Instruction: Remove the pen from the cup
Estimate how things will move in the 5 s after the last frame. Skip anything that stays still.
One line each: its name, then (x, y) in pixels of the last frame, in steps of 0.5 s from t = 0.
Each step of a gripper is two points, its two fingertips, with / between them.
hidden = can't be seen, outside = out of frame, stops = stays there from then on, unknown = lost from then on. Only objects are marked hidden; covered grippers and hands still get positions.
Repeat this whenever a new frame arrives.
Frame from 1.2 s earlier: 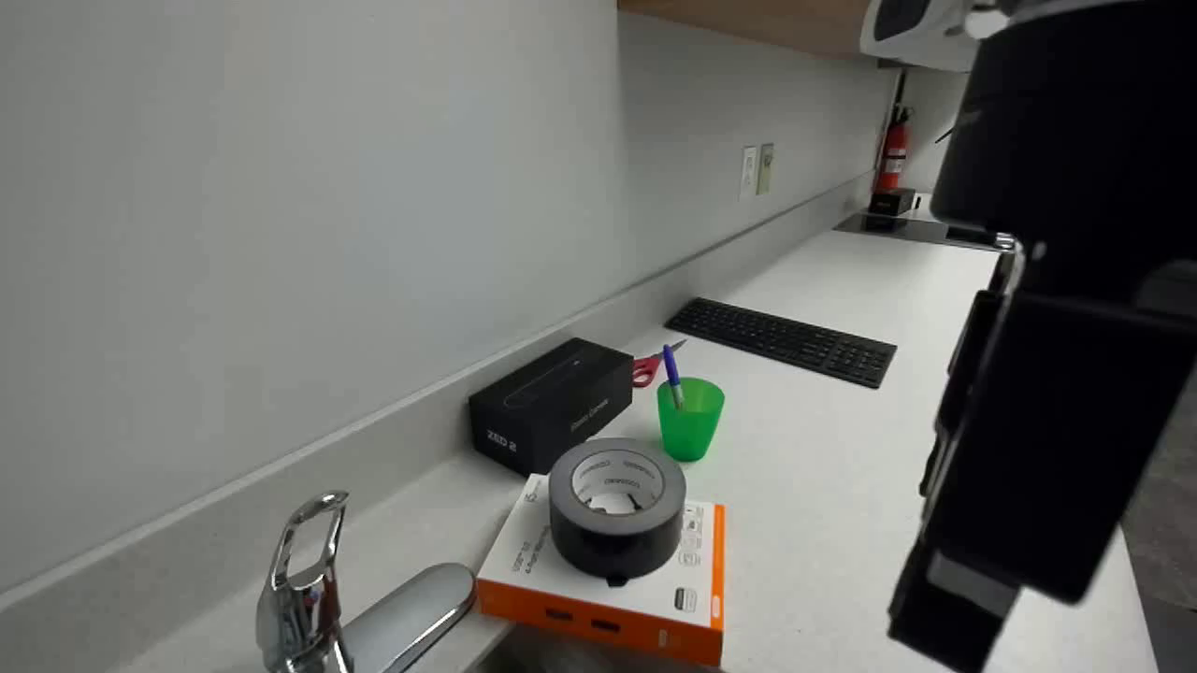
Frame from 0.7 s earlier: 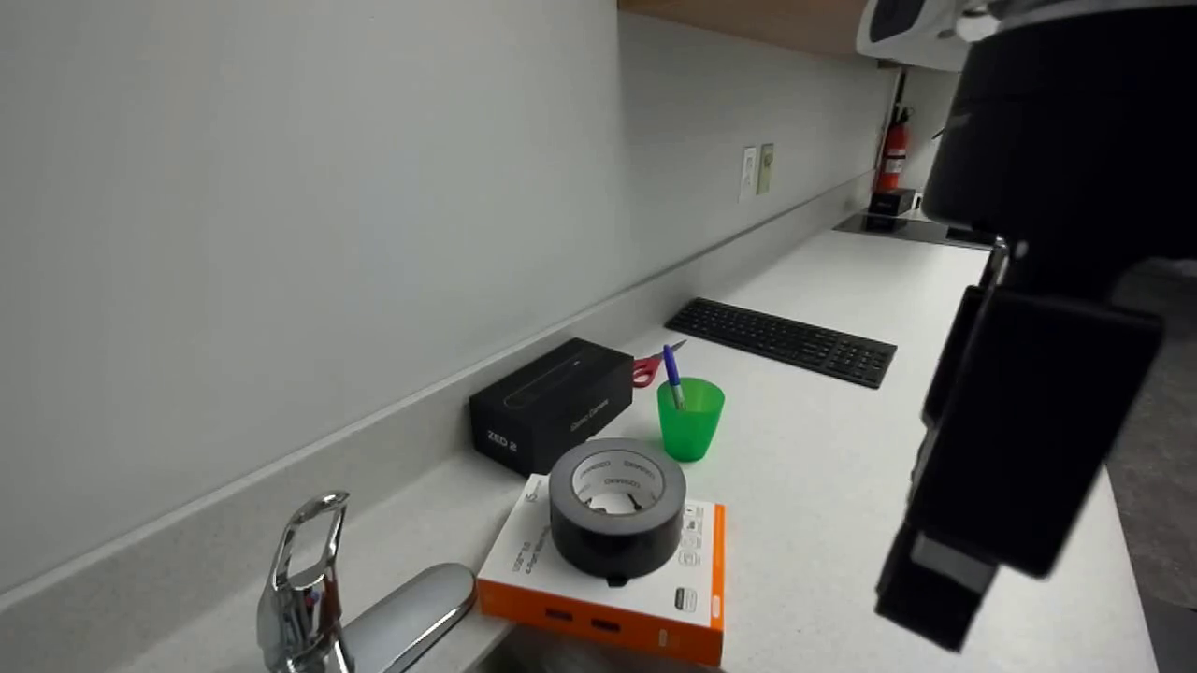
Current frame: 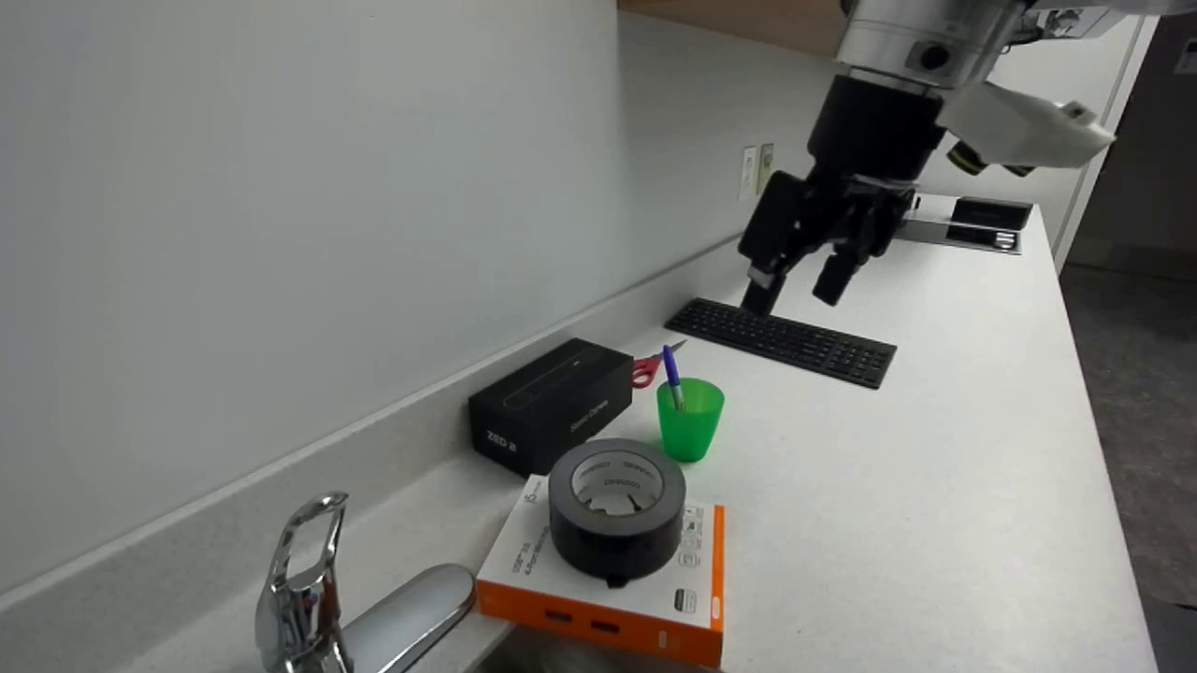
gray pen with blue cap: (679, 396) (679, 396) (679, 396) (679, 396) (679, 396) (679, 396) (715, 368) (771, 358) (862, 416) (859, 441) (852, 441)
gripper: (821, 298)/(756, 311) (803, 294)/(736, 300) (776, 308)/(708, 319) (732, 339)/(664, 352) (704, 345)/(639, 356) (676, 357)/(649, 362) (670, 317)/(661, 318) (755, 302)/(746, 304) (822, 365)/(814, 370) (813, 398)/(805, 404) (801, 386)/(775, 410)

